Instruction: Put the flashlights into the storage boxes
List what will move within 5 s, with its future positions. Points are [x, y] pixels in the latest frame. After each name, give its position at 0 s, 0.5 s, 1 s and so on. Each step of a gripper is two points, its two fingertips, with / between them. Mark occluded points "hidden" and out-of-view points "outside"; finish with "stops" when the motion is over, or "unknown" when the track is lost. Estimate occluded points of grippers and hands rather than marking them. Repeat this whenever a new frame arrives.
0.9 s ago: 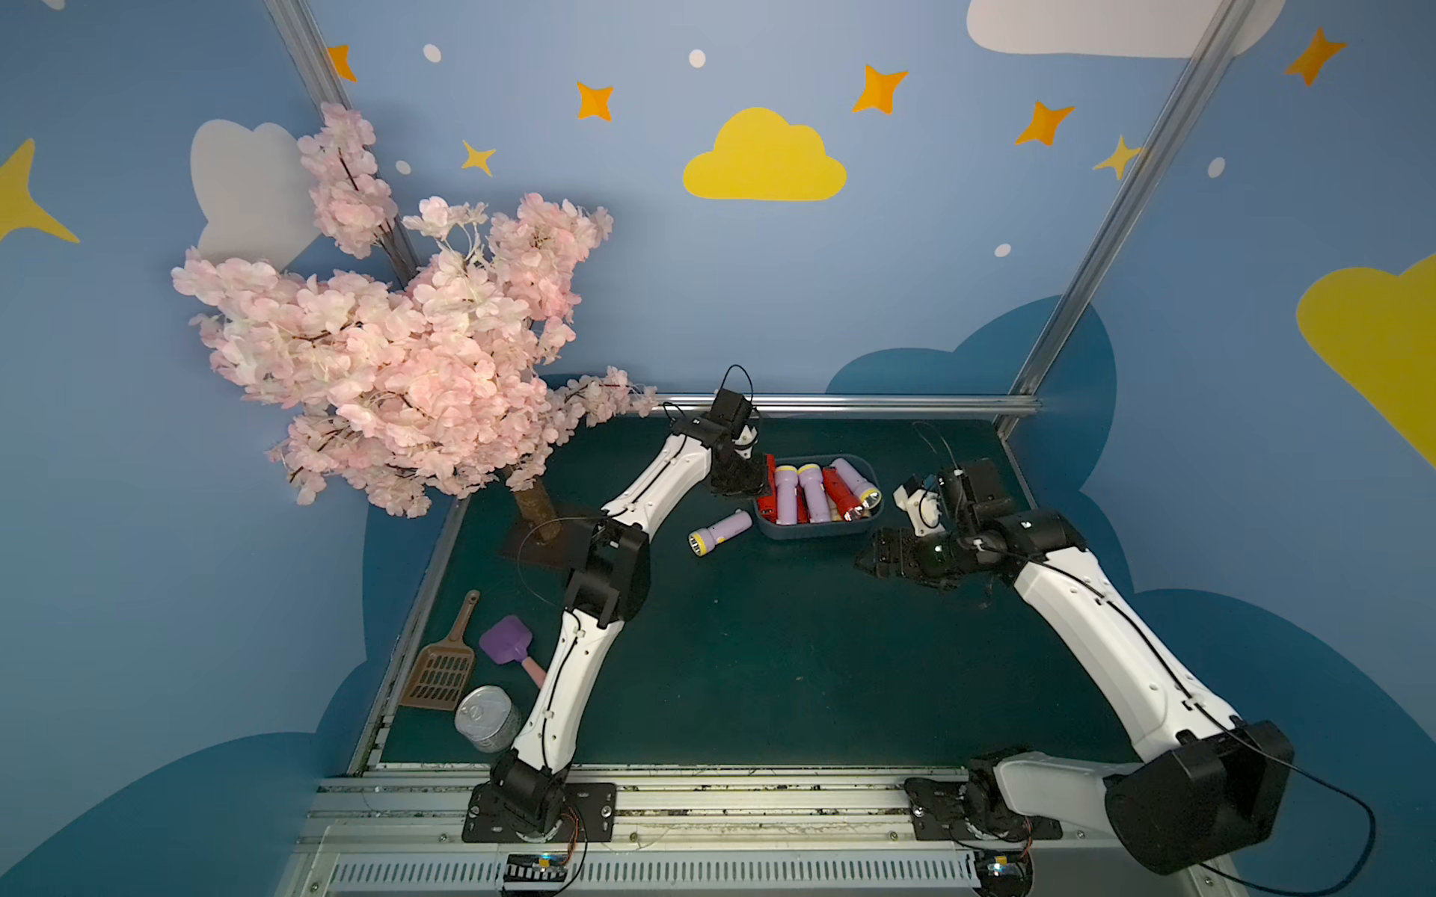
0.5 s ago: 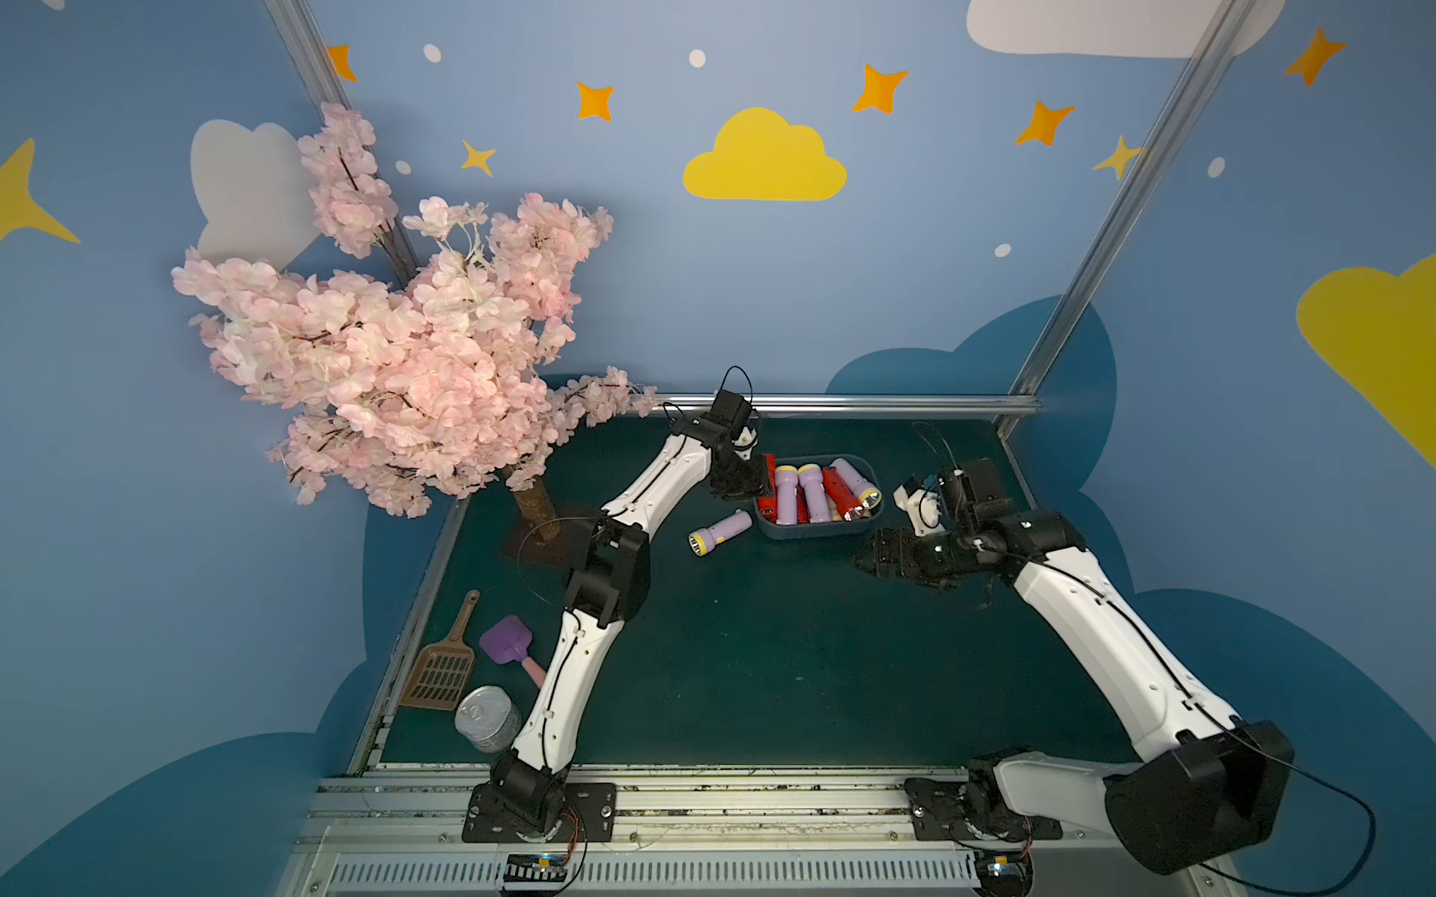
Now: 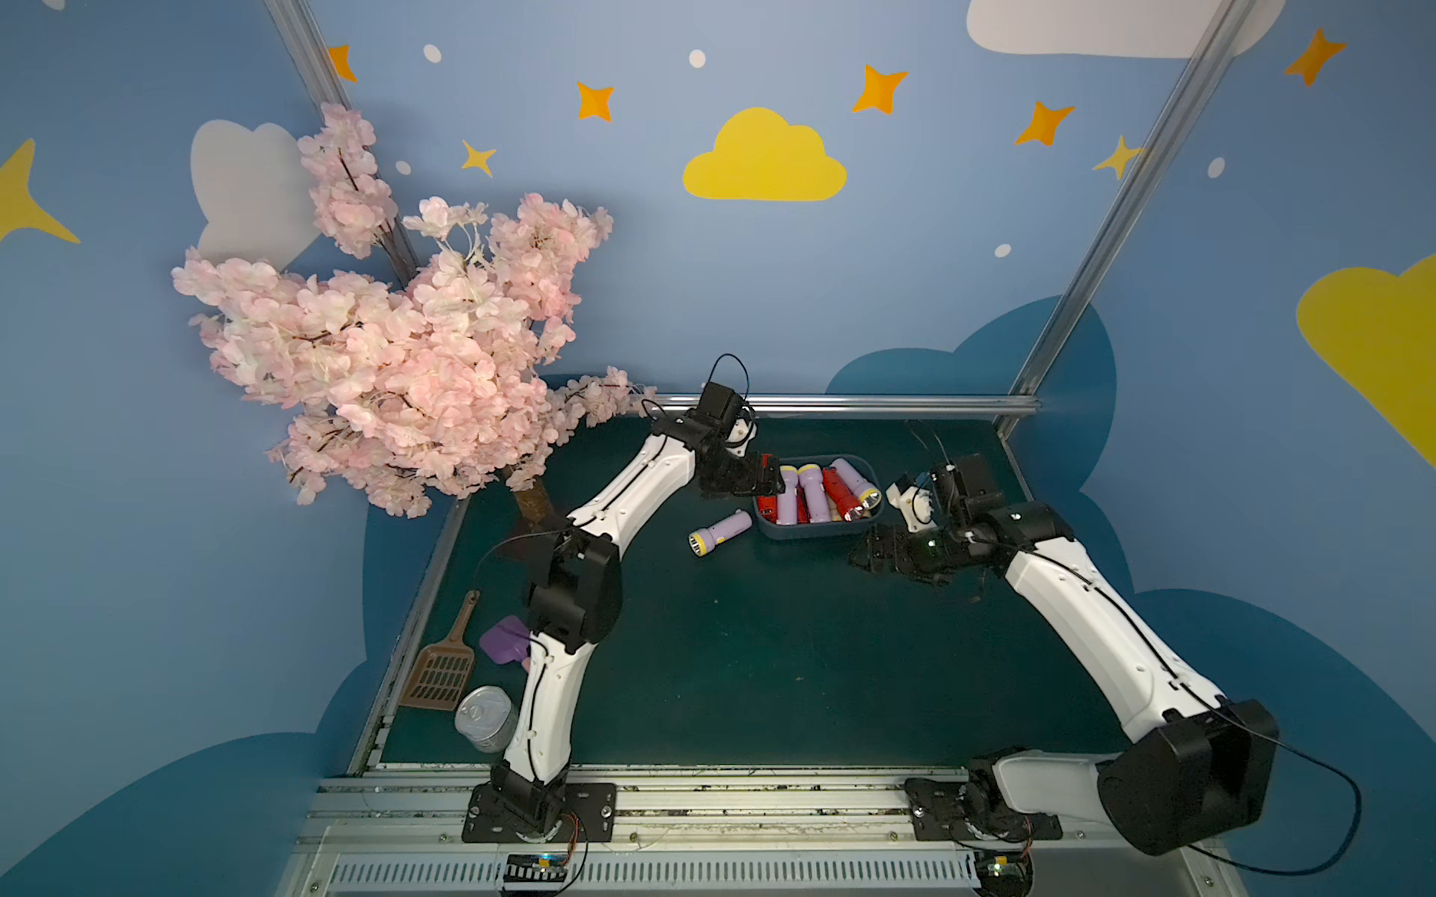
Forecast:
purple flashlight with yellow rim: [720, 531] [720, 531] [720, 531] [720, 531] [718, 532] [713, 535] [726, 518] [750, 488] [791, 488] [808, 495] [807, 495]
left gripper: [734, 457]/[756, 462] [718, 467]/[744, 465] [714, 488]/[740, 483] [723, 516]/[740, 525] [724, 516]/[738, 527] [720, 519]/[733, 530] [728, 503]/[744, 512] [746, 474]/[765, 479] [783, 473]/[803, 476] [799, 481]/[819, 483] [798, 476]/[822, 478]

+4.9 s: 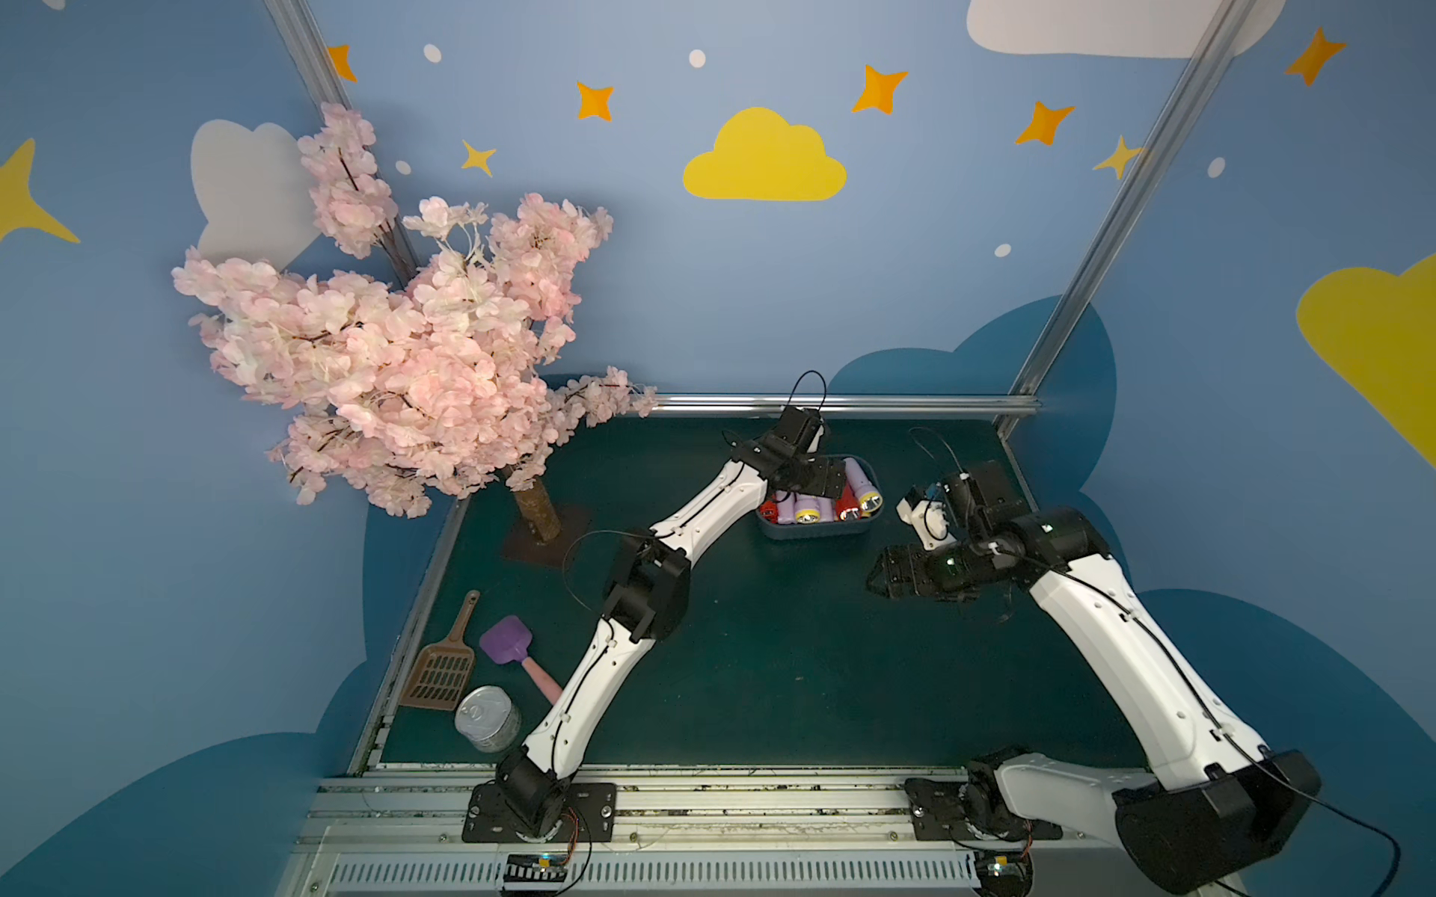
left gripper: [799, 480]/[821, 482] [797, 460]/[823, 462] [787, 432]/[812, 434] [633, 456]/[657, 457] [548, 509]/[572, 509] stops
right gripper: [900, 505]/[920, 502] [893, 498]/[913, 496] [899, 487]/[919, 484] [930, 459]/[948, 458] [943, 472]/[963, 470] [953, 502]/[975, 501] stops

